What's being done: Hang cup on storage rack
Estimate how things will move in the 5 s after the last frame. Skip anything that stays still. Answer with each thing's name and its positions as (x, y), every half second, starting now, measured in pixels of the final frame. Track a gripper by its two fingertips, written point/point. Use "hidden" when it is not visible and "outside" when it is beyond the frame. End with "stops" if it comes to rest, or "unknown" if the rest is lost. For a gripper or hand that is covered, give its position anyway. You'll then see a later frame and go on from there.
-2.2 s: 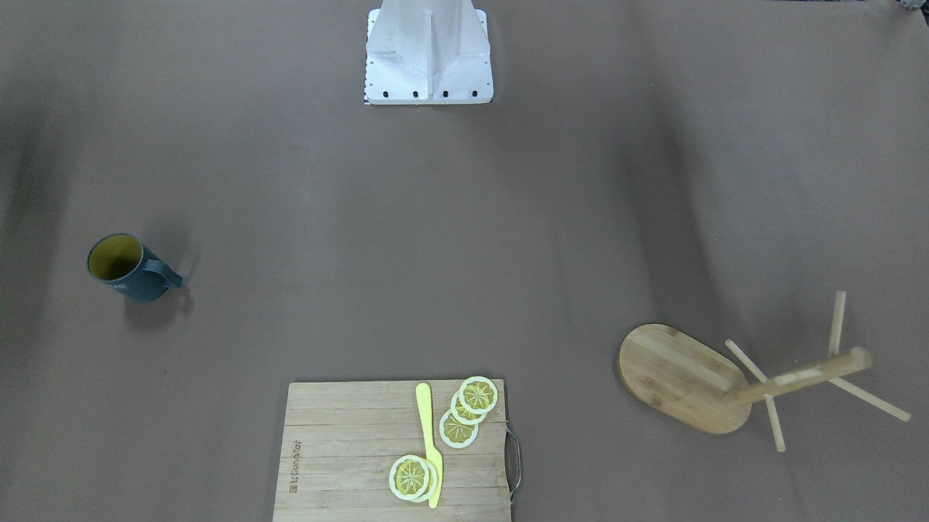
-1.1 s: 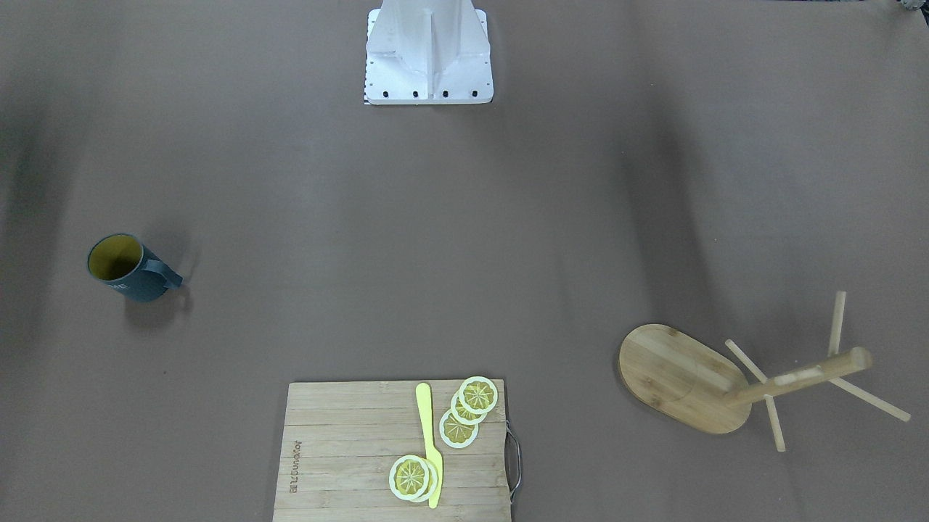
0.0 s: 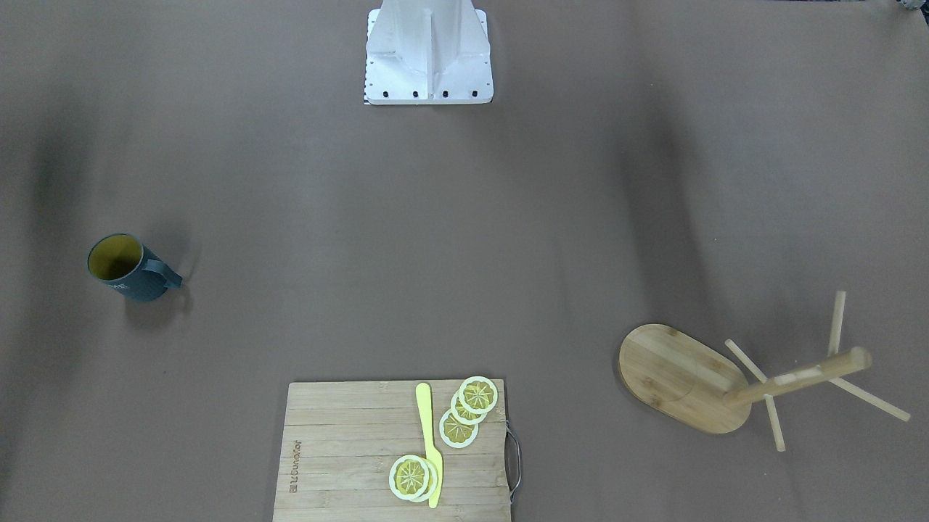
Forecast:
blue cup with yellow interior: (133, 268) (133, 268) (133, 268) (133, 268) (156, 267) (218, 263) (279, 259) (371, 224) (418, 207) (438, 203) (440, 206)
robot's left gripper: outside outside outside outside outside outside outside outside/(897, 184) (777, 226)/(731, 191) (622, 224)/(584, 181) (531, 207)/(498, 168)
robot's right gripper: outside (54, 234)/outside (105, 241)/(50, 246) (120, 256)/(66, 261) (122, 262)/(81, 264) (115, 268)/(112, 268) (231, 270)/(228, 271) (352, 234)/(349, 235) (402, 212)/(400, 214) (416, 211)/(413, 213) (426, 206)/(396, 229)

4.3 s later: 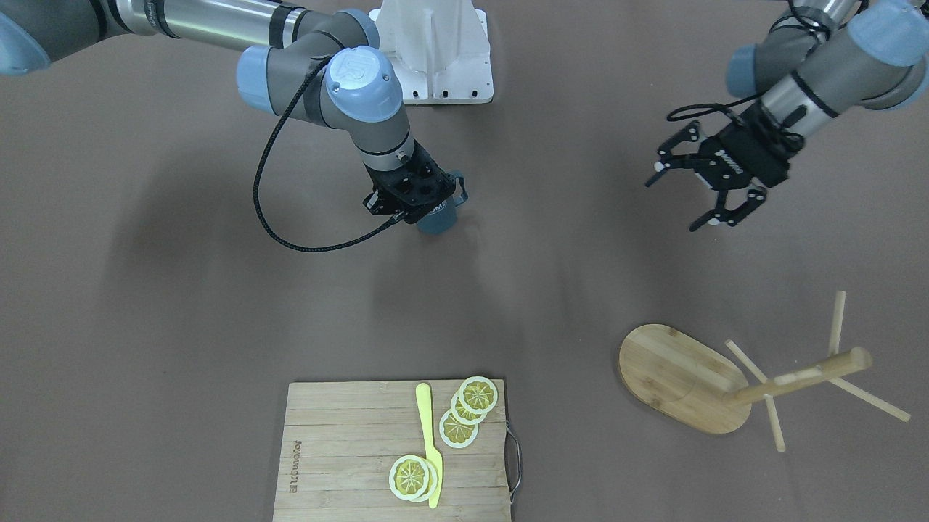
blue cup with yellow interior: (437, 202) (439, 205) (441, 209) (441, 209) (441, 209) (441, 209) (484, 239) (527, 271) (601, 309) (685, 346) (712, 363)
robot's left gripper: (666, 228)/(626, 186) (554, 213)/(520, 172) (511, 209)/(481, 171) (490, 222)/(469, 186) (478, 230)/(461, 198) (471, 222)/(463, 206) (473, 209)/(467, 200) (509, 239)/(501, 234) (588, 280)/(584, 279) (644, 314)/(649, 318) (666, 349)/(676, 354)
robot's right gripper: (413, 212)/(411, 213) (427, 204)/(407, 221) (364, 211)/(315, 249) (215, 232)/(163, 275) (173, 237)/(121, 280) (165, 240)/(112, 282) (130, 245)/(73, 286) (14, 251)/outside outside outside outside

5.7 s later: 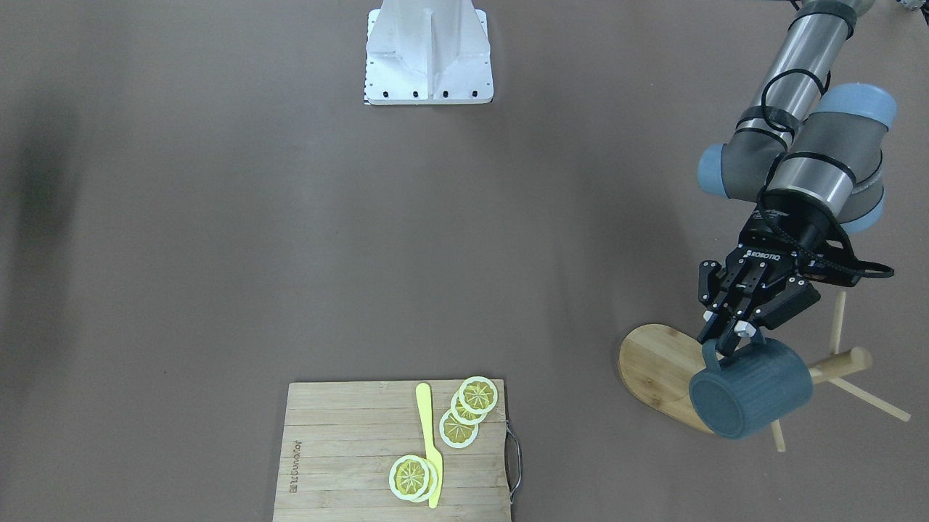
blue cup with yellow interior: (750, 387) (763, 385) (771, 384) stops
robot's left gripper: (704, 350)/(718, 355) (724, 346)/(739, 351) (734, 347)/(749, 352) (736, 346)/(753, 352) (719, 332)/(779, 351) (727, 282)/(796, 299) (767, 241)/(809, 235) (853, 247)/(847, 231) outside/(921, 244) outside outside

